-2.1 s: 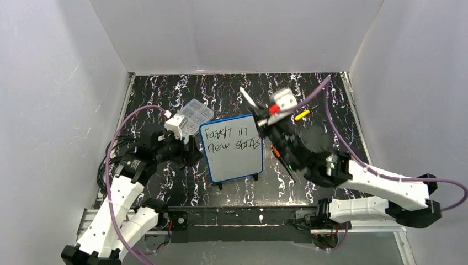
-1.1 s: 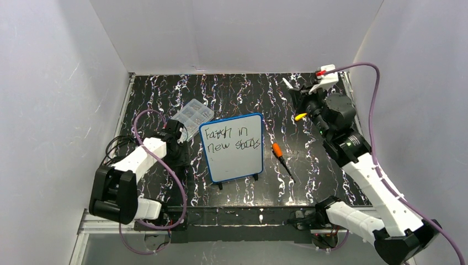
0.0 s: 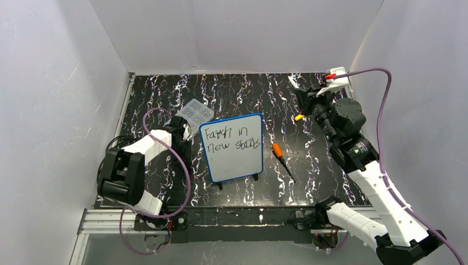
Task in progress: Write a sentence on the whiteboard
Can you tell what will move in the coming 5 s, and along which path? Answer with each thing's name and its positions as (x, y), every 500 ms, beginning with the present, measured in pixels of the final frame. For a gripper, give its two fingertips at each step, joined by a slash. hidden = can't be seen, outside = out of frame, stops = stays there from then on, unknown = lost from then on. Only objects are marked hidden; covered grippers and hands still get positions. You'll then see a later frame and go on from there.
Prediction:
white marker pen: (298, 89) (299, 89) (299, 91) (292, 94) (281, 107) (268, 127) (256, 147) (252, 153) (252, 154) (252, 154) (249, 160)
robot's left gripper: (184, 167)/(190, 167) (184, 167)/(188, 167) (185, 167)/(187, 167) (171, 143)/(173, 143) (182, 109)/(184, 110) (213, 141)/(214, 143) (228, 162)/(228, 165) (229, 165)/(230, 168) (230, 165)/(230, 168) (230, 166)/(231, 168) (229, 169)/(229, 172)
robot's right gripper: (297, 88)/(299, 88) (297, 90)/(299, 89) (298, 91)/(300, 90) (291, 95)/(293, 95) (269, 110)/(269, 108) (257, 129)/(257, 128) (256, 146)/(257, 145) (253, 151)/(254, 150) (253, 153)/(253, 152) (252, 154)/(253, 153) (250, 158)/(251, 158)

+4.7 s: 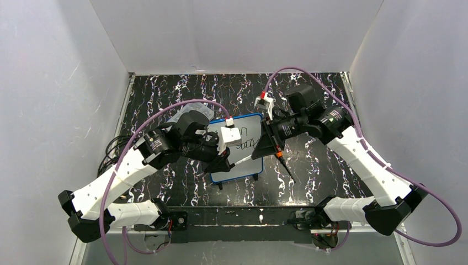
white marker pen: (250, 157) (248, 163) (251, 168) (252, 171) (252, 173) (251, 174) (253, 166) (255, 158) (257, 150) stops
black marker cap: (230, 166) (229, 173) (233, 176) (235, 179) (235, 180) (233, 181) (233, 170) (234, 159) (235, 148) stops
robot's left gripper: (230, 167)/(230, 169) (228, 173)/(228, 175) (233, 176)/(233, 179) (236, 178)/(236, 181) (236, 180)/(236, 183) (237, 165)/(239, 182) (220, 145)/(235, 161) (220, 140)/(235, 148) (228, 142)/(235, 146) (233, 147)/(234, 148) (237, 148)/(237, 149)
robot's right gripper: (251, 156)/(252, 156) (249, 162)/(249, 161) (248, 167)/(249, 167) (248, 172)/(249, 171) (249, 174)/(249, 174) (246, 176)/(246, 176) (249, 161)/(249, 160) (252, 148)/(252, 147) stops

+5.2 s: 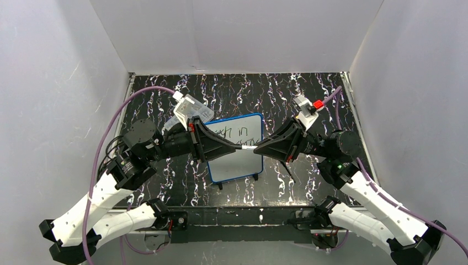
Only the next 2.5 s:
white marker pen: (258, 149) (264, 128) (273, 95) hidden hidden (304, 148)
black marker cap: (236, 147) (245, 123) (259, 83) hidden hidden (303, 136)
robot's left gripper: (237, 147)/(238, 148) (236, 144)/(237, 147) (219, 117)/(237, 127) (176, 104)/(198, 102) (146, 128)/(171, 124) (137, 132)/(162, 126)
robot's right gripper: (252, 148)/(252, 147) (250, 144)/(249, 143) (268, 92)/(270, 92) (295, 119)/(297, 119) (305, 140)/(306, 140) (305, 132)/(323, 139)

